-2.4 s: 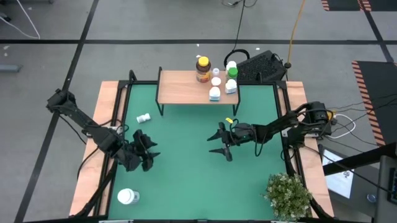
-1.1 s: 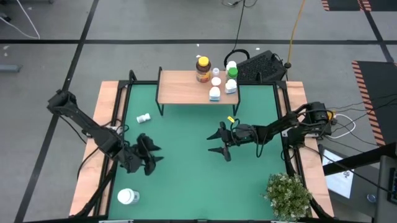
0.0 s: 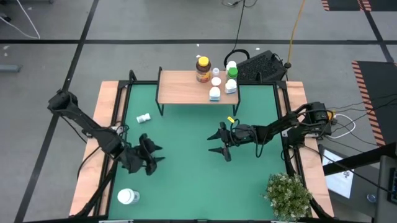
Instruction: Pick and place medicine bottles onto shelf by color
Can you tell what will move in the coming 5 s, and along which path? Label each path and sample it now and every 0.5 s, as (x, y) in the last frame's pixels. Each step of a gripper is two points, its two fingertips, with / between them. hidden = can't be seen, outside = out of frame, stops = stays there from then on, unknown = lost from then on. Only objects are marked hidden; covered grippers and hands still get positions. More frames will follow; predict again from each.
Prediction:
robot's left gripper: (163, 149)/(165, 157) (169, 141)/(171, 153) (165, 139)/(168, 151) (161, 138)/(165, 149) (160, 138)/(164, 149) (160, 138)/(164, 149) (160, 138)/(164, 149) (166, 148)/(168, 160) (148, 150)/(150, 160) (144, 148)/(146, 157) (148, 148)/(150, 155)

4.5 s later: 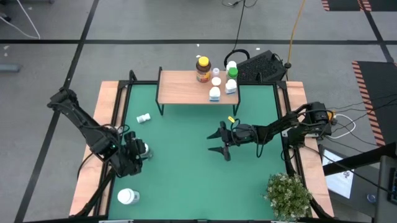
clear bottle with white cap: (145, 152) (145, 152) (145, 152) (144, 152) (172, 158) (194, 158) (200, 153) (197, 144) (195, 141) stops
robot's left gripper: (144, 148)/(146, 157) (148, 148)/(150, 155) (142, 142)/(147, 151) (142, 141)/(146, 150) (178, 156)/(175, 166) (198, 153)/(194, 163) (206, 152)/(202, 162) (205, 137)/(205, 155) (199, 132)/(201, 148) (196, 132)/(199, 145) (189, 134)/(194, 145)
robot's right gripper: (207, 148)/(206, 138) (207, 147)/(206, 137) (207, 147)/(207, 137) (207, 147)/(206, 137) (205, 158)/(202, 146) (206, 163)/(202, 149) (205, 159)/(202, 146) (203, 144)/(203, 137) (203, 142)/(203, 136) (195, 149)/(197, 136) (195, 150)/(196, 141)

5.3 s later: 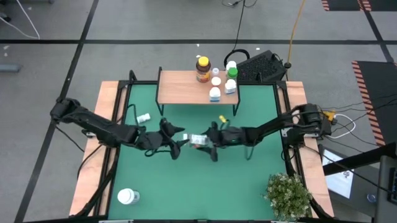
clear bottle with white cap: (196, 140) (209, 147) (208, 152) (207, 150) (208, 147) (204, 145) (198, 145) (198, 144) (200, 137) (201, 128) (202, 119)
robot's left gripper: (186, 130)/(190, 140) (200, 140)/(201, 152) (207, 145)/(208, 157) (209, 146)/(207, 162) (209, 141)/(209, 155) (208, 136)/(209, 150) (198, 138)/(199, 150) (201, 139)/(201, 151) (200, 137)/(201, 149) (201, 138)/(203, 152) (198, 130)/(202, 143)
robot's right gripper: (196, 147)/(197, 137) (209, 158)/(207, 146) (207, 157)/(205, 145) (205, 155)/(204, 143) (204, 150)/(204, 138) (204, 145)/(205, 132) (210, 135)/(213, 124) (196, 147)/(198, 133) (195, 149)/(196, 137) (196, 145)/(197, 135) (198, 122)/(201, 111)

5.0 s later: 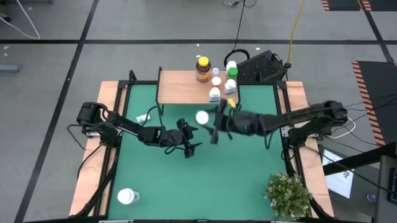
clear bottle with white cap: (202, 119) (198, 97) (196, 84) (199, 84) stops
robot's left gripper: (198, 130)/(202, 143) (198, 128)/(202, 141) (198, 128)/(202, 141) (197, 128)/(201, 141) (196, 129)/(200, 141) (195, 131)/(199, 143) (193, 131)/(197, 143) (192, 131)/(197, 143) (191, 130)/(196, 142) (172, 140)/(178, 150) (137, 170)/(148, 179)
robot's right gripper: (198, 122)/(201, 111) (192, 81)/(196, 72) (193, 82)/(198, 74) (193, 82)/(199, 72) (202, 92)/(207, 81) (202, 108)/(203, 98) (206, 107)/(207, 101) (210, 98)/(210, 95) (202, 113)/(202, 109) (201, 133)/(201, 128) (210, 146)/(209, 140)

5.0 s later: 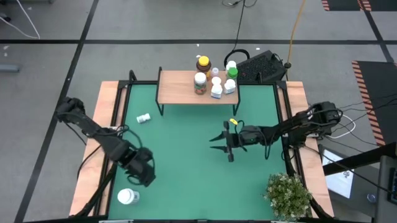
large white bottle with purple label: (128, 196) (128, 196) hidden hidden hidden (152, 183) (181, 174) (195, 166) (201, 159) (206, 152) (212, 139)
robot's left gripper: (137, 170)/(148, 179) (114, 184)/(128, 191) (117, 190)/(130, 196) (120, 193)/(134, 199) (122, 193)/(131, 198) (145, 176)/(151, 184) (178, 169)/(176, 180) (193, 161)/(188, 171) (200, 159)/(195, 168) (205, 147)/(202, 160) (205, 131)/(209, 145)
robot's right gripper: (210, 146)/(209, 140) (210, 148)/(209, 142) (209, 143)/(208, 137) (208, 140)/(208, 135) (209, 143)/(208, 138) (207, 150)/(203, 140) (211, 158)/(204, 145) (207, 169)/(200, 156) (206, 173)/(200, 161) (199, 159)/(198, 149) (204, 140)/(208, 131)

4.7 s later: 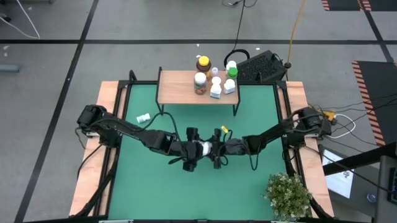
large white bottle with purple label: (208, 149) (214, 137) (218, 136) (220, 136) (220, 136) (220, 136) (220, 136) (217, 137) (215, 139) (212, 140) (209, 127)
robot's left gripper: (205, 142)/(203, 156) (211, 129)/(216, 142) (216, 131)/(220, 141) (209, 132)/(213, 146) (215, 130)/(221, 143) (216, 129)/(222, 139) (216, 129)/(221, 139) (209, 130)/(213, 140) (210, 135)/(213, 146) (210, 135)/(213, 146) (205, 135)/(209, 149)
robot's right gripper: (199, 153)/(200, 143) (207, 138)/(211, 129) (209, 137)/(214, 128) (210, 137)/(215, 127) (210, 139)/(214, 129) (210, 139)/(214, 129) (209, 140)/(215, 127) (217, 143)/(220, 127) (215, 147)/(215, 133) (214, 144)/(214, 134) (214, 143)/(215, 133)

